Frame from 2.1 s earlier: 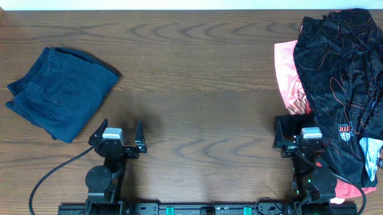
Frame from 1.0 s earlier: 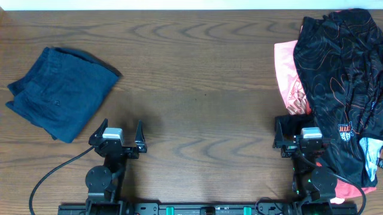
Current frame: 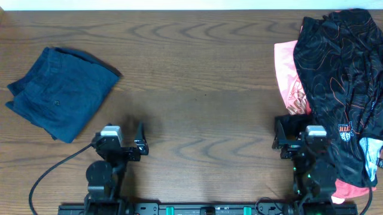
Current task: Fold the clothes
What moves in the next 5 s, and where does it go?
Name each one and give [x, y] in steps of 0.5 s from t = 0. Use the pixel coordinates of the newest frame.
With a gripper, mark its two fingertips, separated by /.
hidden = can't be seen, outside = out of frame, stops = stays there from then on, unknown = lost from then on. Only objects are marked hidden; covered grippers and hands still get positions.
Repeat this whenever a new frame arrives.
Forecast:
black patterned jersey: [341, 94] [341, 94] [341, 92] [322, 90] [304, 89] [285, 87] [285, 88] [286, 88] [270, 82] [238, 75] [206, 73]
robot's left gripper: [112, 125]/[141, 125] [109, 124]/[140, 121] [113, 124]/[142, 120] [113, 124]/[143, 121] [113, 124]/[143, 121] [114, 124]/[143, 121] [142, 122]/[166, 115] [190, 130]/[212, 123] [199, 112]/[200, 112] [117, 64]/[136, 53] [174, 115]/[198, 108]
robot's right gripper: [280, 122]/[312, 122] [287, 113]/[320, 118] [294, 121]/[315, 128] [304, 120]/[304, 120] [245, 91]/[245, 91] [179, 90]/[196, 81] [261, 80]/[292, 85] [287, 90]/[318, 100] [288, 92]/[319, 102] [294, 94]/[325, 105] [294, 95]/[325, 107]

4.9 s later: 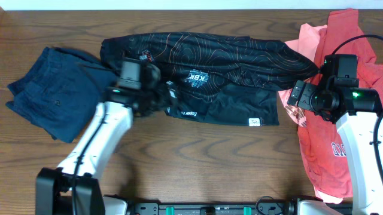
black patterned jersey: [206, 73] [206, 73] [206, 73] [206, 73] [202, 76] [189, 86] [186, 88] stops
light pink shirt: [304, 73] [304, 73] [304, 73] [304, 73] [304, 73] [304, 73] [304, 72] [311, 75] [317, 80] stops
red printed T-shirt: [341, 109] [341, 109] [341, 109] [341, 109] [341, 109] [341, 109] [342, 108] [348, 107] [352, 107] stops
robot's left gripper: [162, 107]/[186, 99] [208, 125]/[231, 117] [214, 109]/[227, 104] [211, 105]/[221, 101] [191, 117]/[192, 117] [127, 131]/[127, 131] [118, 133]/[119, 133] [118, 137]/[119, 136] stops
robot's right gripper: [294, 95]/[325, 106] [293, 96]/[325, 108] [293, 97]/[325, 108] [293, 97]/[325, 109] [294, 99]/[324, 110] [299, 113]/[299, 113] [287, 115]/[287, 115] [340, 123]/[341, 123] [296, 102]/[306, 108] [275, 95]/[288, 102] [275, 95]/[275, 95]

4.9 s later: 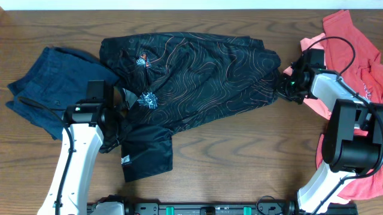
black patterned jersey: [184, 88] [192, 98] [200, 109] [203, 99] [205, 51] [211, 26] [207, 77] [207, 82] [208, 87] [209, 91] [209, 91]
robot's left gripper: [118, 139]/[119, 139] [120, 143]/[120, 143] [112, 159]/[113, 159] [114, 92]/[114, 92] outside [107, 35]/[107, 35] [123, 112]/[124, 112] [129, 161]/[129, 161] [128, 111]/[129, 111] [131, 94]/[131, 94] [125, 116]/[139, 108]
robot's right gripper: [275, 93]/[275, 93] [307, 104]/[307, 104] [337, 122]/[337, 122] [329, 91]/[329, 91] outside [350, 38]/[350, 38] [334, 107]/[334, 107] [321, 141]/[321, 141] [314, 101]/[314, 101] [302, 89]/[302, 89] [300, 98]/[311, 102]

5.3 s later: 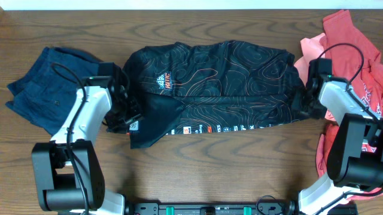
black patterned jersey: [209, 91] [209, 91] [209, 91] [209, 91] [209, 91] [209, 91] [209, 91] [209, 91] [209, 91] [211, 93] [218, 106]
robot's left gripper: [127, 128]/[142, 121] [135, 136]/[140, 134] [135, 137]/[137, 136] [128, 144]/[137, 141] [134, 143]/[135, 142] [153, 96]/[153, 96] [143, 95]/[149, 92] [121, 113]/[129, 111] [122, 119]/[131, 116] [123, 121]/[132, 118] [125, 142]/[131, 140]
robot's right gripper: [298, 110]/[309, 114] [298, 111]/[308, 115] [298, 111]/[308, 115] [298, 111]/[309, 115] [298, 111]/[309, 115] [298, 111]/[309, 115] [298, 111]/[309, 115] [298, 111]/[309, 115] [299, 109]/[313, 114] [299, 107]/[307, 110] [317, 138]/[317, 138]

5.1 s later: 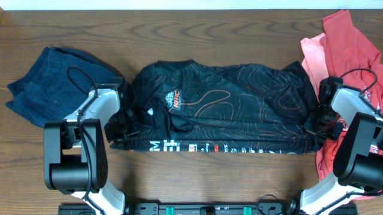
light pink shirt: [323, 82] [323, 82] [323, 82] [323, 82] [323, 82] [324, 82] [325, 81] [345, 91] stops
red printed T-shirt: [352, 107] [352, 107] [352, 107] [352, 107] [352, 107] [352, 107] [353, 107] [359, 117] stops
robot's left gripper: [125, 146]/[131, 144] [120, 139]/[129, 136] [120, 135]/[130, 131] [120, 135]/[130, 131] [120, 135]/[130, 131] [122, 131]/[132, 127] [123, 130]/[133, 126] [123, 126]/[133, 122] [124, 125]/[136, 121] stops
robot's right gripper: [318, 142]/[318, 142] [317, 129]/[324, 133] [310, 125]/[320, 131] [313, 122]/[313, 122] [314, 94]/[316, 95] [318, 72]/[318, 72] [327, 86]/[327, 86] [356, 85]/[359, 88] [294, 59]/[307, 63] [296, 62]/[310, 68] [299, 67]/[299, 67]

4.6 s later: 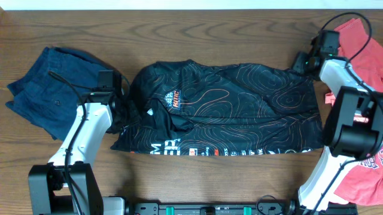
black patterned jersey: [220, 110] [220, 110] [220, 110] [220, 110] [220, 110] [220, 111] [219, 112] [218, 113] [217, 113] [215, 113] [215, 121]
robot's left gripper: [124, 125]/[136, 121] [124, 125]/[136, 120] [124, 123]/[136, 118] [124, 123]/[136, 118] [124, 123]/[136, 118] [126, 108]/[138, 104] [126, 56]/[138, 52] [151, 59]/[163, 57] [160, 66]/[161, 66] [151, 57]/[152, 57] [141, 105]/[141, 105]
robot's right gripper: [293, 64]/[307, 70] [299, 68]/[299, 68] [299, 63]/[307, 67] [290, 63]/[303, 69] [300, 69]/[300, 69] [301, 70]/[301, 70] [309, 87]/[309, 87] [307, 91]/[307, 91] [307, 91]/[307, 91] [309, 86]/[309, 86] [323, 103]/[323, 103]

